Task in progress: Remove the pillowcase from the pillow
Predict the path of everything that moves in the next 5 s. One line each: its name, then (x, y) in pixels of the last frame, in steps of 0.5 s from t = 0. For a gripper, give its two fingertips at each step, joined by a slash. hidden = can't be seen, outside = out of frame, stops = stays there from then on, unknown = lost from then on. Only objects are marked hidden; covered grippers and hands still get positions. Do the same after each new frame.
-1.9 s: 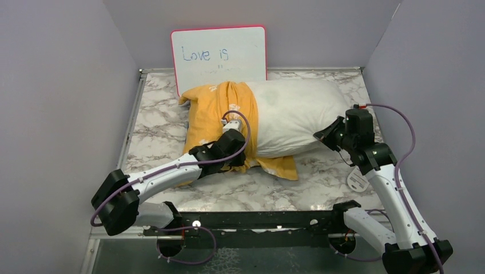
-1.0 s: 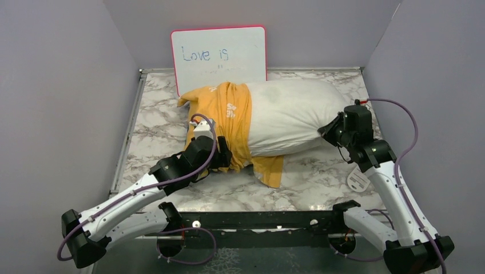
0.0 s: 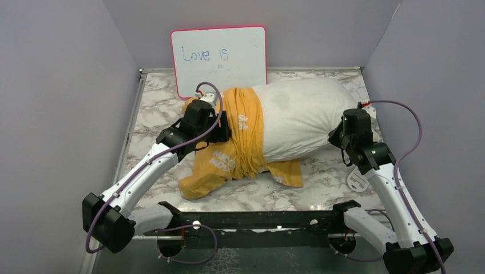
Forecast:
yellow Mickey Mouse pillowcase: (229, 139) (232, 141) (234, 142) (234, 141) (233, 138) (235, 137) (240, 136) (244, 135) (244, 134) stops
robot's left gripper: (216, 132)/(230, 132) (210, 137)/(210, 137) (192, 142)/(212, 141) (206, 159)/(226, 158) (214, 168)/(216, 168) (201, 154)/(201, 154) (195, 155)/(195, 155) (178, 155)/(178, 155) (203, 167)/(222, 169) (216, 173)/(231, 172) (213, 163)/(213, 163)
robot's right gripper: (333, 133)/(333, 133) (336, 134)/(336, 134) (337, 133)/(337, 133) (334, 127)/(334, 127) (333, 120)/(333, 120) (334, 118)/(334, 118) (334, 117)/(334, 117) (350, 116)/(350, 116) (348, 116)/(348, 116) stops

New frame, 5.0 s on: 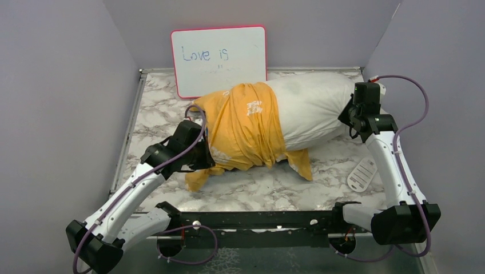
white pillow: (286, 119) (284, 119) (283, 122) (281, 126) (283, 131) (286, 136) (286, 137) (286, 137) (272, 139) (264, 141) (266, 140)
yellow Mickey Mouse pillowcase: (243, 131) (237, 131) (235, 135) (236, 140) (237, 144) (239, 148) (240, 148) (240, 148) (221, 151) (210, 154) (213, 152)
robot's left gripper: (213, 163)/(213, 163) (188, 161)/(188, 161) (176, 153)/(176, 153) (188, 139)/(210, 138) (227, 125)/(242, 126) (227, 135)/(242, 137) (195, 99)/(215, 94) (214, 111)/(214, 111) (170, 113)/(170, 113) (175, 114)/(175, 114) (195, 112)/(195, 112)
robot's right gripper: (345, 116)/(345, 116) (344, 114)/(344, 114) (347, 115)/(347, 115) (341, 124)/(343, 126) (324, 103)/(338, 108) (286, 95)/(296, 97) (288, 116)/(294, 117) (290, 116)/(293, 116) (290, 116)/(290, 117) (287, 101)/(304, 105) (280, 105)/(294, 106)

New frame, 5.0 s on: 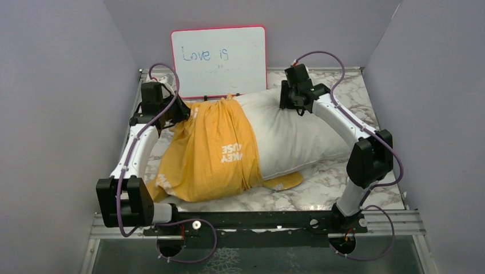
white pillow: (266, 140) (270, 135) (273, 129) (273, 129) (272, 132) (271, 133) (271, 133) (271, 132) (270, 128) (268, 125) (268, 120)
yellow Mickey Mouse pillowcase: (213, 152) (221, 141) (223, 134) (224, 134) (220, 138) (218, 141) (217, 142) (217, 142) (219, 141) (221, 139) (225, 137)
robot's left gripper: (194, 112)/(194, 112) (154, 108)/(154, 108) (162, 107)/(174, 97) (197, 94)/(203, 87) (164, 96)/(164, 96) (143, 111)/(150, 102) (184, 115)/(197, 110) (182, 136)/(197, 130) (187, 151)/(201, 144) (187, 158)/(201, 149) (195, 159)/(209, 155)
robot's right gripper: (283, 105)/(292, 106) (303, 101)/(303, 101) (311, 99)/(311, 99) (309, 100)/(309, 100) (308, 100)/(308, 100) (307, 98)/(307, 98) (298, 96)/(317, 99) (310, 141)/(328, 152) (310, 146)/(311, 147) (315, 127)/(315, 127) (316, 113)/(316, 113)

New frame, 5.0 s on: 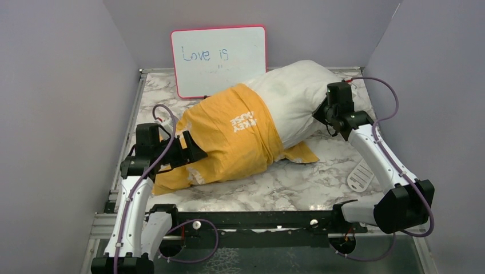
white pillow: (268, 120) (268, 120) (268, 120) (268, 119) (268, 119) (271, 120) (271, 120) (271, 120) (272, 118) (273, 117) (285, 120)
yellow Mickey Mouse pillowcase: (225, 137) (225, 137) (225, 136) (225, 136) (225, 136) (229, 141) (230, 142) (230, 142) (230, 137) (230, 135) (237, 135)
robot's left gripper: (193, 158)/(207, 154) (213, 167)/(228, 170) (216, 174)/(226, 177) (214, 167)/(214, 167) (214, 169)/(215, 169) (202, 182)/(203, 182) (209, 178)/(225, 184) (219, 185)/(224, 187) (208, 179)/(208, 179) (196, 175)/(196, 175) (209, 156)/(209, 156)
robot's right gripper: (315, 113)/(315, 113) (317, 112)/(317, 112) (317, 113)/(317, 113) (318, 113)/(318, 113) (319, 113)/(319, 113) (326, 112)/(326, 112) (327, 112)/(327, 112) (327, 112)/(327, 112) (328, 112)/(328, 112) (328, 112)/(328, 112) (339, 116)/(339, 116)

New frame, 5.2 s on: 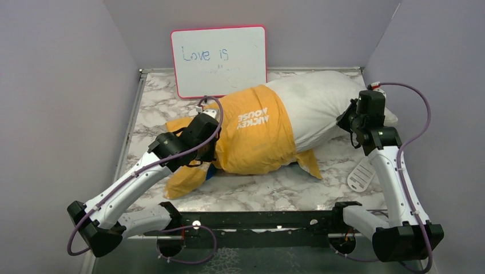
yellow Mickey Mouse pillowcase: (239, 135) (238, 137) (238, 143) (237, 145) (236, 145) (237, 144) (238, 144) (236, 143) stops
robot's left gripper: (213, 153)/(213, 153) (190, 168)/(190, 168) (182, 155)/(205, 153) (177, 139)/(200, 133) (170, 148)/(188, 136) (182, 156)/(197, 143) (195, 145)/(195, 145) (154, 128)/(154, 128) (150, 134)/(151, 133) (189, 134)/(205, 131) (211, 171)/(227, 166)
robot's right gripper: (340, 118)/(340, 118) (338, 115)/(338, 115) (339, 107)/(350, 112) (307, 102)/(320, 106) (298, 103)/(313, 105) (297, 106)/(313, 108) (298, 107)/(313, 110) (306, 106)/(320, 111) stops

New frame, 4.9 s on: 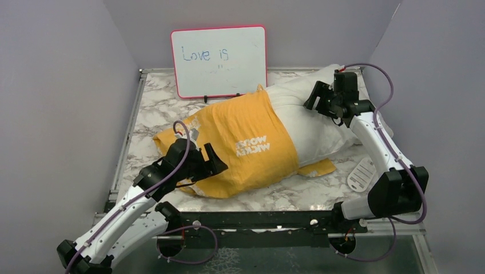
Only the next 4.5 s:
white pillow: (288, 129) (288, 129) (288, 129) (288, 129) (287, 124) (287, 120) (289, 119) (289, 115) (291, 109) (293, 106)
yellow Mickey Mouse pillowcase: (233, 145) (233, 145) (233, 145) (233, 142) (234, 135) (236, 130) (234, 131) (232, 126) (230, 123) (229, 120)
robot's left gripper: (211, 172)/(227, 166) (213, 192)/(226, 179) (222, 189)/(233, 173) (222, 167)/(222, 167) (192, 147)/(192, 147) (190, 150)/(190, 150) (186, 157)/(204, 150) (199, 170)/(216, 162) (217, 171)/(228, 158) (219, 152)/(227, 143)
robot's right gripper: (305, 105)/(321, 111) (304, 106)/(321, 113) (303, 104)/(319, 111) (304, 104)/(321, 111) (307, 101)/(323, 108) (311, 100)/(331, 109) (314, 141)/(330, 156) (308, 133)/(309, 135) (312, 118)/(312, 118) (311, 113)/(311, 113)

